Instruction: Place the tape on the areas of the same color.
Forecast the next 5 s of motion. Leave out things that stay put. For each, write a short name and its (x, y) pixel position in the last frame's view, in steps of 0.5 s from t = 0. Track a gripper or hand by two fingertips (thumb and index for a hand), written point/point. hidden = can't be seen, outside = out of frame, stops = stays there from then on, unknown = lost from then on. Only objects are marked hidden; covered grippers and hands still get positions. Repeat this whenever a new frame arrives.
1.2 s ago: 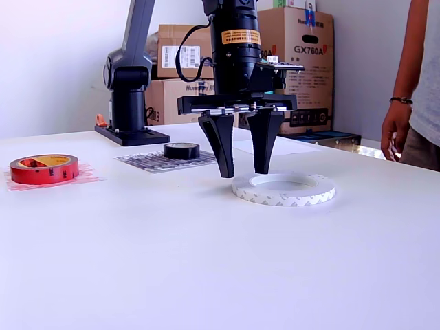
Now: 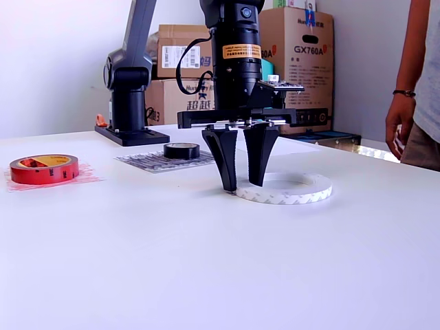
white tape roll: (282, 187) (280, 182) (288, 137) (308, 111) (322, 100) (300, 115) (282, 112) (277, 119) (274, 125) (274, 128) (273, 131)
black robot gripper: (231, 190)/(256, 185) (234, 188)/(254, 182) (241, 144)/(260, 139) (277, 115)/(292, 111) (309, 103)/(318, 99) (295, 119)/(299, 114) (286, 115)/(288, 112) (284, 124)/(286, 120) (282, 130)/(284, 126) (282, 133)/(282, 129) (282, 137)/(281, 133)

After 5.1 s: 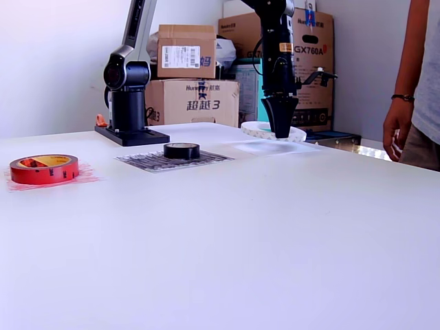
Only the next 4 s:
white tape roll: (273, 132) (273, 144) stops
black robot gripper: (282, 138)/(280, 133) (283, 138)/(277, 133) (300, 124)/(293, 121) outside outside outside outside (180, 28)/(182, 32) (180, 41)/(182, 45)
human hand: (400, 148)/(397, 161) (400, 148)/(397, 161) (400, 149)/(397, 161) (400, 149)/(396, 161) (400, 149)/(396, 161) (399, 149)/(395, 161) (398, 151)/(393, 161) (390, 156)/(382, 162) (373, 157)/(360, 162)

